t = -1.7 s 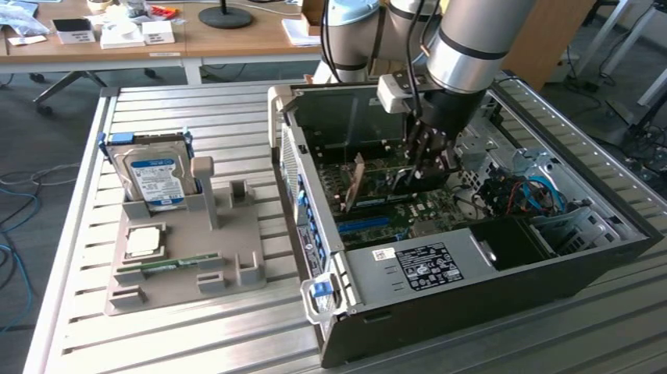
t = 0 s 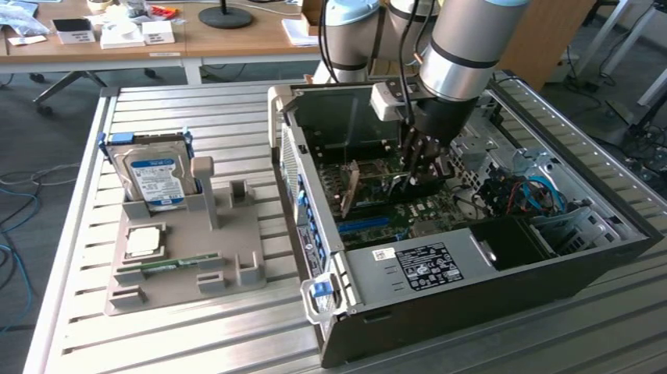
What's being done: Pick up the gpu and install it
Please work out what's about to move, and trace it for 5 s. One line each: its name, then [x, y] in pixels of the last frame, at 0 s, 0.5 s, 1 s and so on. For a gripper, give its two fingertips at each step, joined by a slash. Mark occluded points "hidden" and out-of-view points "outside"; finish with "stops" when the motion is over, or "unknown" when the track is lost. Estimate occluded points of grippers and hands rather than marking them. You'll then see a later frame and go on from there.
graphics card: [393, 190] [390, 191] [387, 191] [385, 193] [384, 195] [382, 197] [381, 198] [379, 200] stops
robot gripper: [413, 186]/[411, 178] [409, 187]/[407, 179] [405, 188]/[403, 180] [404, 190]/[402, 182] [402, 192]/[400, 184] [400, 194]/[398, 186] [399, 195]/[397, 187] [397, 197]/[395, 188] [395, 199]/[393, 190] stops

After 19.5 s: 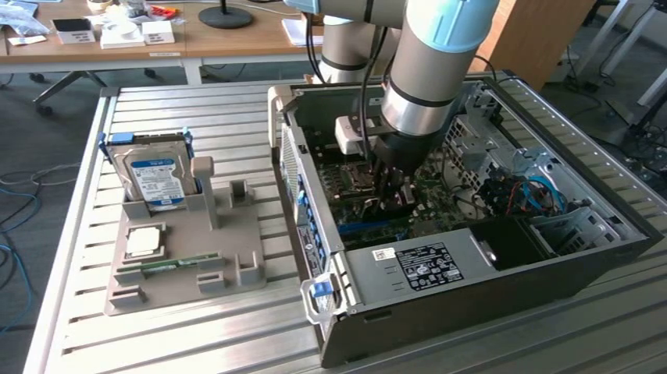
graphics card: [368, 211] [371, 208] [375, 206] [378, 204] [379, 202] [377, 202] [376, 203] stops
robot gripper: [385, 209]/[382, 201] [388, 206]/[386, 198] [391, 203]/[389, 195] [395, 201]/[393, 192] [395, 199]/[393, 191] [394, 198]/[392, 190] [393, 200]/[391, 191] stops

